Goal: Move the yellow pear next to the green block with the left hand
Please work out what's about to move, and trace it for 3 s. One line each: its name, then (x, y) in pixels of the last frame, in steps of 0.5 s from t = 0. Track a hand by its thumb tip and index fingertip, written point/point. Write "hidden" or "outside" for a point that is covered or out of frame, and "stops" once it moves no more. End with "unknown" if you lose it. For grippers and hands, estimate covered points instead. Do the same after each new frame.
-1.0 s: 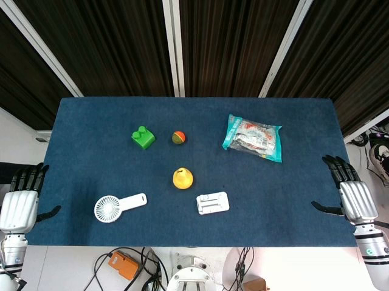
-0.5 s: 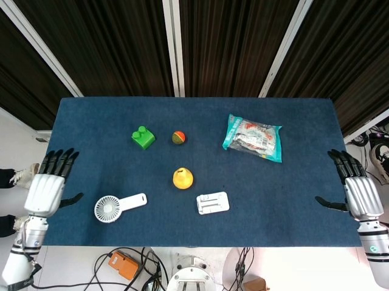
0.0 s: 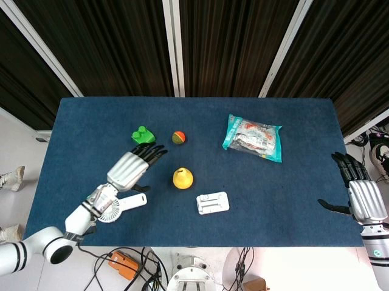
yellow pear: (183, 178) (183, 178) (184, 177) (176, 169) (146, 158) (135, 165) (135, 165)
left robot hand: (150, 188)/(167, 151) (172, 192)/(197, 161) (172, 187)/(193, 163) (166, 180)/(181, 157) (138, 171)/(149, 145) (121, 178)/(129, 149) (92, 174)/(90, 138)

